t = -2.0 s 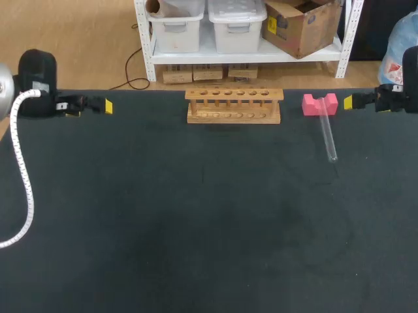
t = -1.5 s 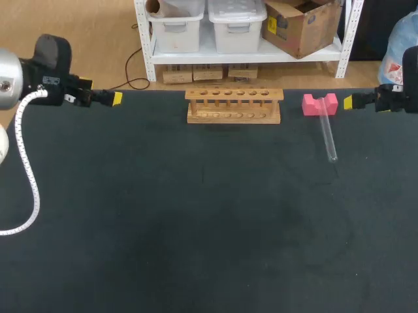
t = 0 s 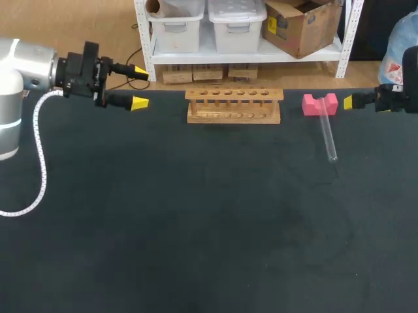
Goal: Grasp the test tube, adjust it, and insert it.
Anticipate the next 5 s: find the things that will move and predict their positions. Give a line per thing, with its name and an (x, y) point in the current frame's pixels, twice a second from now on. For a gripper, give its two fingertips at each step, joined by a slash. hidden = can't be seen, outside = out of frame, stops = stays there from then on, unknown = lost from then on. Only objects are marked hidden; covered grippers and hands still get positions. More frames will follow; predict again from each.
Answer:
robot's left gripper: (148, 77)/(147, 101) (151, 81)/(153, 103) (152, 82)/(157, 104) stops
robot's right gripper: (347, 105)/(376, 107) (347, 105)/(376, 107) (347, 105)/(376, 107) (347, 105)/(376, 107) (333, 104)/(364, 100) (322, 101)/(356, 97) (316, 110)/(352, 104) (305, 120)/(341, 111) (303, 123)/(339, 116) (302, 126)/(337, 119) (305, 126)/(339, 121)

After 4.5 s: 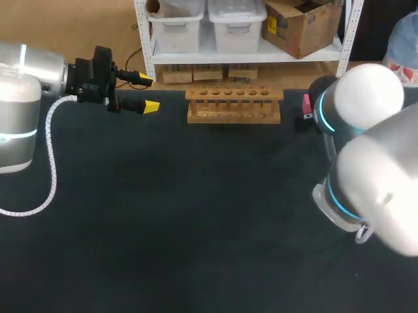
clear glass test tube: (327, 130) (327, 130) (327, 130) (327, 130) (327, 130) (326, 130) (328, 131) (327, 129) (328, 122) (314, 117) (288, 116)
robot's right gripper: (302, 126)/(337, 119) (305, 126)/(339, 121) (305, 128)/(338, 123) (310, 128)/(336, 124) (315, 128)/(330, 125) (319, 128)/(326, 127) (321, 130)/(328, 129) (321, 128)/(328, 128) (325, 120)/(333, 119) (313, 110)/(321, 110) (284, 109)/(293, 109)

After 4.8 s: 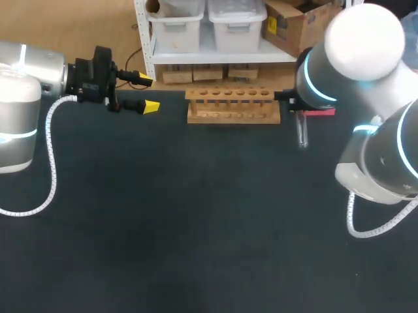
clear glass test tube: (300, 115) (270, 118) (255, 120) (254, 122) (254, 124) (253, 126) (252, 120) (250, 102) (253, 72) (254, 60) (254, 53)
robot's right gripper: (297, 108)/(305, 108) (266, 110)/(275, 110) (250, 116)/(259, 116) (250, 115)/(258, 114) (250, 119)/(258, 119) (250, 121)/(258, 120) (250, 121)/(257, 121) (244, 96)/(252, 96) (249, 69)/(257, 69) (247, 40)/(256, 39) (254, 35)/(263, 35)

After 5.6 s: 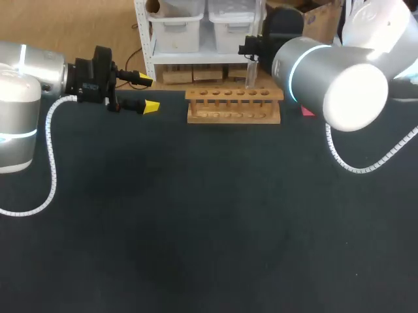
clear glass test tube: (255, 45) (257, 45) (259, 46) (258, 48) (259, 50) (260, 53) (262, 52) (261, 52) (258, 53) (255, 54) (253, 56)
robot's right gripper: (249, 38)/(257, 39) (248, 40)/(256, 40) (254, 41)/(262, 41) (254, 43)/(262, 44) (255, 44)/(263, 45) (256, 44)/(265, 45) (256, 45)/(265, 46) (261, 41)/(269, 40) (253, 47)/(262, 47) (252, 49)/(260, 49) (249, 52)/(257, 52)

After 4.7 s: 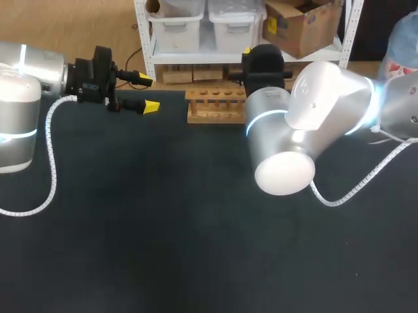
clear glass test tube: (254, 54) (252, 57) (253, 61) (255, 68) (256, 73) (256, 76) stops
robot's right gripper: (251, 50)/(259, 50) (249, 52)/(257, 52) (250, 55)/(258, 55) (252, 64)/(260, 64) (252, 68)/(260, 69) (252, 71)/(259, 71) (251, 74)/(259, 74) (245, 74)/(266, 75) (239, 70)/(274, 71) (246, 81)/(282, 76) (253, 88)/(289, 86)

